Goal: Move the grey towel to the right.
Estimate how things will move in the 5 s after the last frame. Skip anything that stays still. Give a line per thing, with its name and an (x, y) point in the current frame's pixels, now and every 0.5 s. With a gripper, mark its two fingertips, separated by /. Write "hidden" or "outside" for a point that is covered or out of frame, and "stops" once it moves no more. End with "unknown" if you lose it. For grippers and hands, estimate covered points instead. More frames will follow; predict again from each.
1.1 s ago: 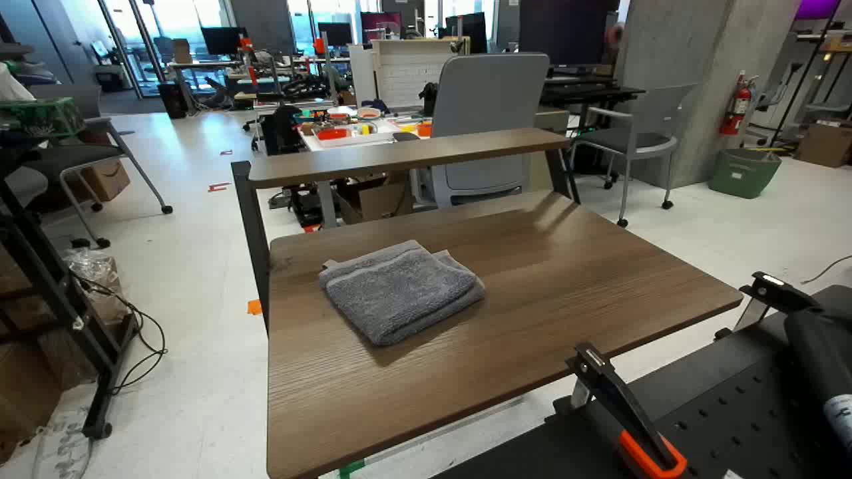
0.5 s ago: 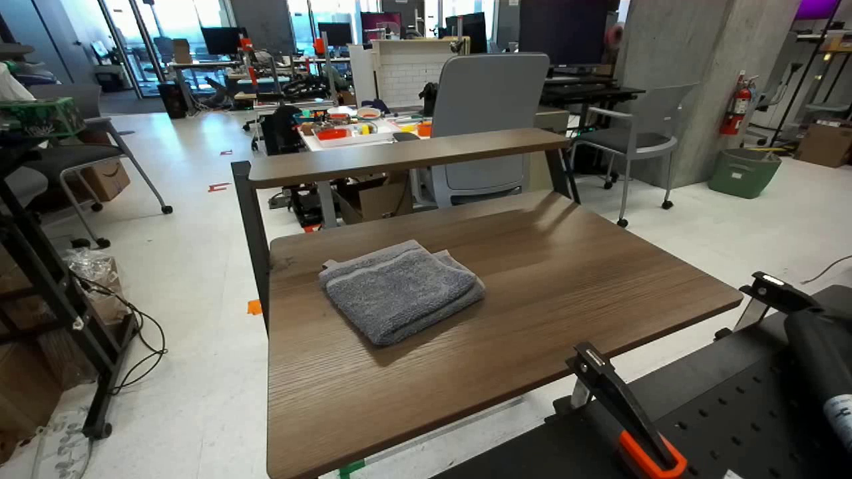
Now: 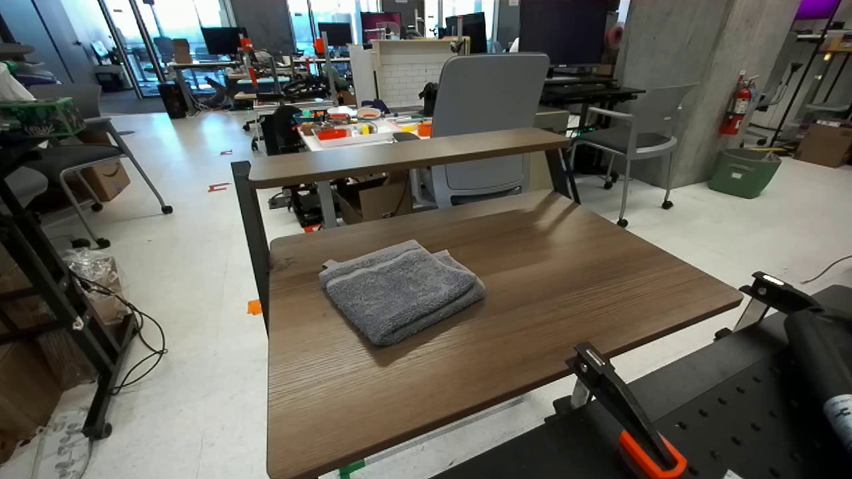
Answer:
folded grey towel: (401, 291) (401, 291) (401, 291) (401, 291) (401, 291) (401, 291) (401, 291) (401, 291) (401, 291) (407, 289) (454, 271)
gripper: outside outside outside outside (670, 60)/(590, 70) (536, 139)/(464, 154) (453, 233)/(387, 258) (441, 259)/(383, 284) (434, 272)/(380, 294) (440, 281)/(386, 301) (479, 269)/(426, 275)

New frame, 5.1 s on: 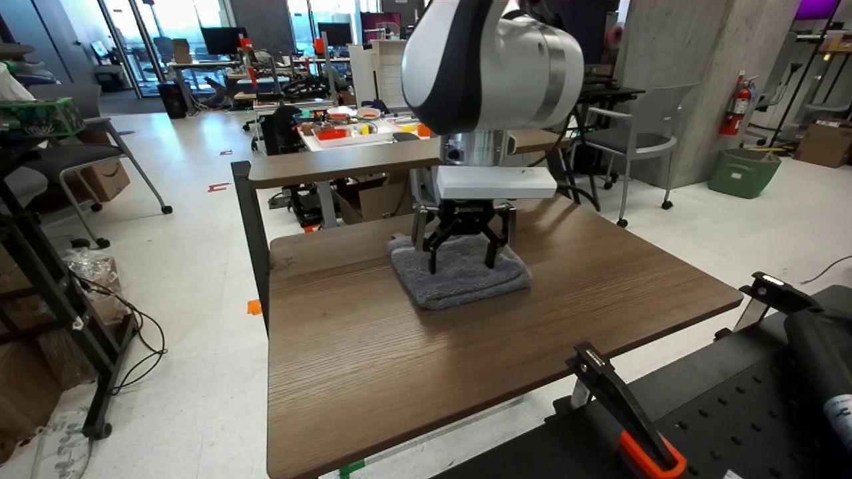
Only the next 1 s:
folded grey towel: (461, 269) (510, 260) (554, 253)
gripper: (487, 268)/(434, 272) (533, 264)/(480, 260) (585, 264)/(532, 253)

